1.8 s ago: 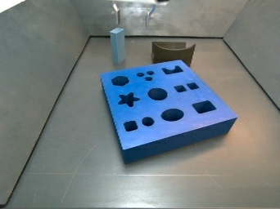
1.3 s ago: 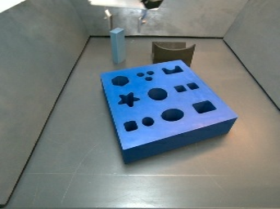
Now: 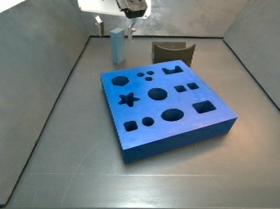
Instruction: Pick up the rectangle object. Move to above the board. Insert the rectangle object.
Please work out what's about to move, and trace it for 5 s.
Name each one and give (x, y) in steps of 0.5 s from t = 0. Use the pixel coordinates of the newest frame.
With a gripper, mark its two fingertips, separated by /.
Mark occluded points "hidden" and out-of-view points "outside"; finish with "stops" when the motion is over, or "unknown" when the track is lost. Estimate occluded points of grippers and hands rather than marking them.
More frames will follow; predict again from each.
light blue rectangular block: (117, 45) (116, 45) (116, 45) (115, 46) (116, 46) (117, 47) (116, 31) (115, 15) (114, 2) hidden hidden
gripper: (129, 40)/(105, 36) (124, 43)/(100, 40) (124, 47)/(101, 43) (122, 52)/(112, 51) (123, 52)/(113, 51) (124, 52)/(114, 51) (125, 40)/(114, 40) (125, 23)/(113, 23) (123, 2)/(110, 2) outside outside

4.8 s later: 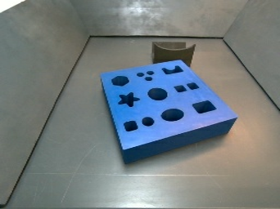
light blue rectangular block: hidden hidden hidden (128, 14) (128, 17) (127, 24) (127, 34) (130, 37) (147, 25) (152, 31) (154, 43)
gripper: outside outside outside (137, 10)/(115, 9) (143, 27)/(121, 25) (141, 35)/(120, 31) (138, 48)/(120, 42) (137, 54)/(121, 47) (160, 36)/(138, 30) (171, 41)/(149, 34) (165, 57)/(149, 47)

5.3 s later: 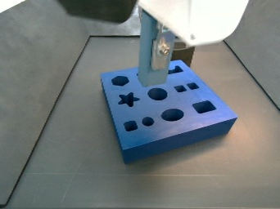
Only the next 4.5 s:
light blue rectangular block: (155, 50) (165, 54) (177, 57) (198, 56) (207, 60) (217, 61) (226, 60) (221, 64) (211, 75) (210, 74)
gripper: (161, 68)/(150, 57) (164, 72)/(154, 60) (189, 76)/(177, 64) (203, 75)/(189, 63) (211, 80)/(197, 69) (223, 79)/(207, 68) (232, 79)/(216, 69) (230, 77)/(214, 69) (217, 87)/(204, 79) (217, 93)/(204, 83)

